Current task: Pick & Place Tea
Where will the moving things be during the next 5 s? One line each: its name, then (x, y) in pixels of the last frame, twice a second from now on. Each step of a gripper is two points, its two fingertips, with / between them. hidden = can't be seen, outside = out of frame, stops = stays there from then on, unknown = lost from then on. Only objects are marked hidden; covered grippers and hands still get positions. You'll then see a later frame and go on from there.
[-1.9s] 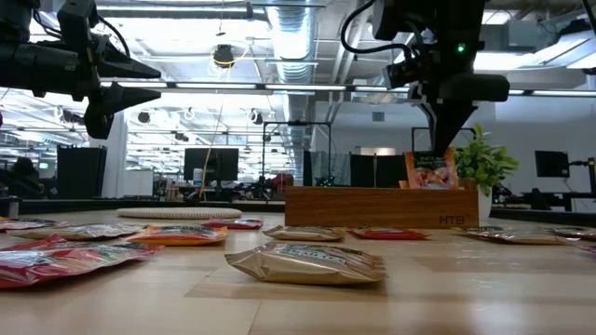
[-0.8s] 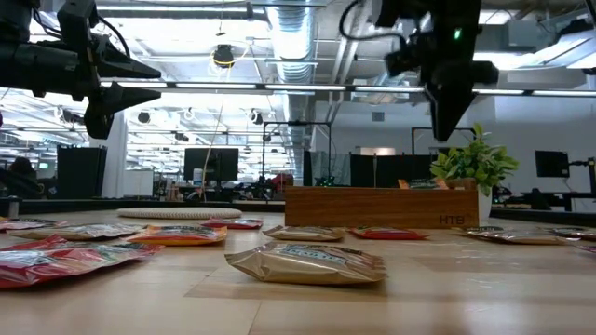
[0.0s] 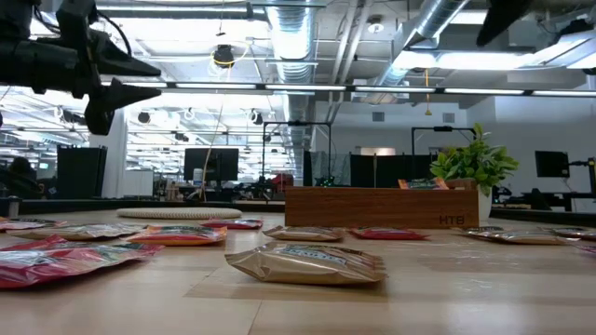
orange tea packet: (21, 224) (21, 224) (21, 224) (21, 224) (21, 224) (21, 224) (20, 224) (19, 224) (21, 221) (24, 216) (152, 136)
robot's left gripper: (160, 88)/(160, 71) (168, 94)/(169, 79) (139, 112)/(139, 102) (103, 153)/(99, 148) (60, 183)/(52, 183) (46, 185)/(30, 183) (47, 199)/(30, 201) (36, 224)/(15, 227) (27, 229)/(22, 230) (32, 206)/(32, 206) (150, 106)/(150, 106)
robot's right gripper: (479, 42)/(477, 46) (466, 47)/(466, 56) (455, 59)/(454, 69) (481, 20)/(477, 33) (484, 31)/(480, 44) (485, 50)/(481, 61) stops

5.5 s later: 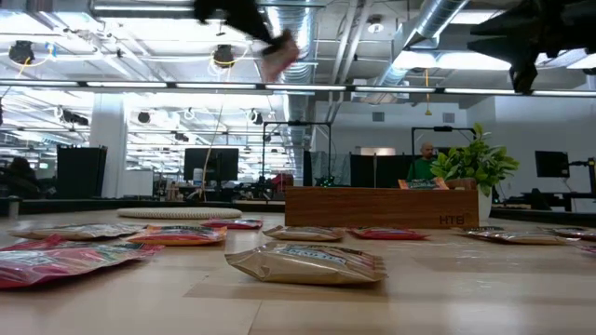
orange tea packet: (279, 57) (375, 62) (400, 70) (398, 72) (397, 74) (398, 76) (398, 79) (408, 103) (420, 133) (427, 155) (426, 167)
robot's left gripper: (283, 43)/(283, 43) (373, 52)/(373, 52) (391, 52)/(391, 52) (388, 56)/(388, 56) (388, 57)/(388, 57) (388, 57)/(388, 57) (387, 56)/(387, 56) (354, 56)/(354, 56) (271, 103)/(271, 103) (230, 112)/(230, 112) (196, 94)/(196, 94)
robot's right gripper: (468, 33)/(466, 45) (442, 8)/(438, 26) (422, 33)/(421, 49) (404, 39)/(404, 53) (394, 43)/(395, 53) (397, 57)/(398, 61) (398, 60)/(398, 60) (402, 67)/(402, 67) (418, 105)/(418, 105) (426, 139)/(426, 139) (425, 147)/(425, 148)

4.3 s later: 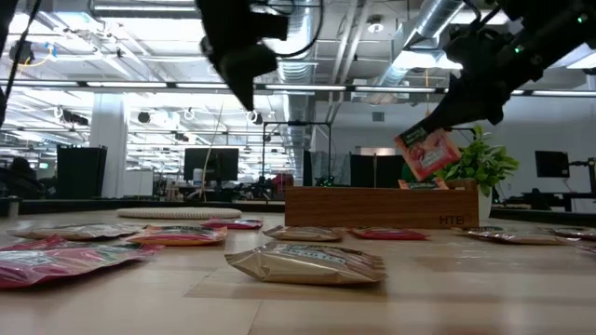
orange tea packet: (427, 151) (426, 162) (425, 172) (420, 174) (420, 174) (420, 174) (421, 177) (424, 186) (426, 195) stops
robot's left gripper: (248, 109)/(248, 109) (205, 102)/(205, 102) (189, 98)/(189, 98) (186, 102)/(186, 102) (185, 102)/(185, 102) (181, 105)/(181, 105) (181, 105)/(181, 105) (181, 105)/(181, 105) (181, 105)/(181, 105) (184, 100)/(184, 100) (198, 89)/(198, 89)
robot's right gripper: (424, 128)/(424, 128) (422, 142)/(422, 142) (426, 156)/(426, 156) (421, 155)/(421, 155) (419, 154)/(419, 154) (420, 155)/(420, 155) (421, 156)/(421, 156) (422, 159)/(425, 160) (415, 140)/(420, 142) (419, 60)/(421, 68) (457, 36)/(455, 48)

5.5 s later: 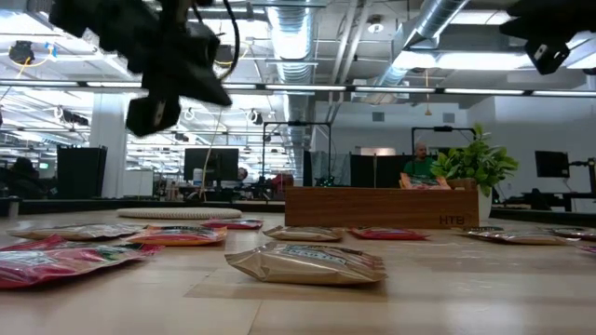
orange tea packet: (177, 235) (177, 235) (177, 235) (177, 235) (177, 235) (176, 233) (218, 178) (289, 89) (359, 0) (388, 8) (390, 34)
robot's left gripper: (233, 104)/(233, 104) (237, 108)/(237, 108) (222, 138)/(222, 138) (197, 168)/(198, 167) (189, 201)/(191, 198) (170, 243)/(171, 246) (181, 232)/(181, 232) (251, 103)/(251, 103) outside (380, 11)/(380, 11) (374, 31)/(374, 31)
robot's right gripper: (508, 13)/(500, 28) (533, 9)/(522, 26) (535, 8)/(524, 25) (536, 7)/(524, 24) (536, 7)/(525, 24) (536, 6)/(525, 23) (536, 6)/(525, 23) outside/(532, 12) outside/(494, 7) outside/(432, 1) (397, 11)/(398, 30)

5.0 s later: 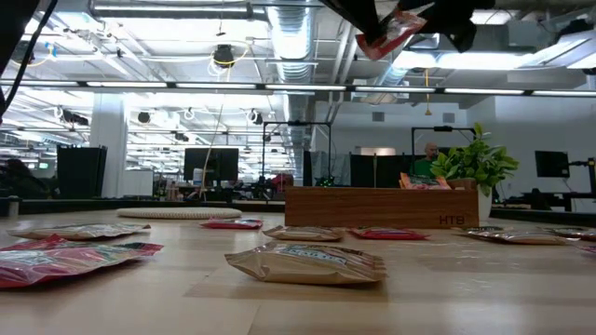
orange tea packet: (390, 34) (391, 37) (392, 40) (394, 39) (395, 48) (397, 73) (428, 119) (435, 146) (429, 159) (425, 169) (422, 172)
robot's left gripper: (374, 31)/(374, 31) (368, 36)/(368, 36) (372, 35)/(372, 35) (373, 34)/(373, 34) (374, 34)/(374, 34) (372, 34)/(372, 34) (302, 67)/(302, 67) (258, 114)/(258, 114) (236, 108)/(236, 108) (200, 63)/(200, 63) (195, 55)/(195, 55)
robot's right gripper: (397, 11)/(398, 30) (388, 15)/(389, 34) (385, 25)/(387, 42) (383, 34)/(384, 43) (386, 42)/(386, 43) (388, 51)/(388, 51) (423, 98)/(423, 98) (434, 129)/(434, 129) (424, 140)/(424, 140) (425, 155)/(425, 155) (421, 157)/(421, 157)

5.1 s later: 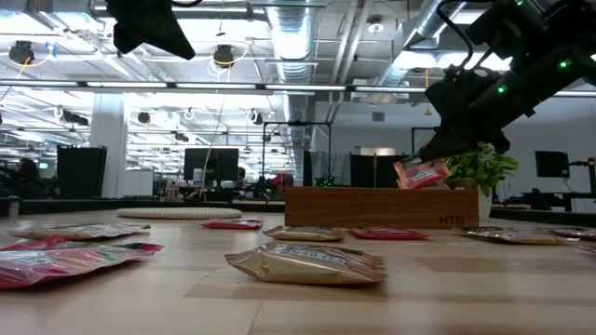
orange tea packet: (426, 195) (426, 195) (426, 195) (426, 195) (429, 196) (434, 197) stops
orange tea packet: (422, 173) (424, 180) (427, 186) (427, 190) (430, 190) (435, 190) stops
wooden tea box: (382, 207) (382, 207) (382, 207) (382, 207) (384, 207) (390, 207) (396, 207) stops
robot's left gripper: (194, 55)/(194, 55) (194, 55)/(194, 55) (193, 55)/(193, 55) (194, 53)/(194, 53) (195, 52)/(195, 52) (196, 50)/(196, 50) (199, 47)/(199, 47) (199, 47)/(199, 47) (198, 46)/(198, 46) (196, 45)/(196, 45) (191, 41)/(191, 41)
robot's right gripper: (421, 157)/(421, 157) (418, 159)/(422, 160) (417, 160)/(423, 162) (420, 171)/(421, 173) (425, 188)/(425, 188) (439, 189)/(439, 189) (444, 194)/(444, 194) (444, 183)/(444, 183) (439, 185)/(439, 185) (435, 177)/(435, 177) (488, 160)/(488, 160)

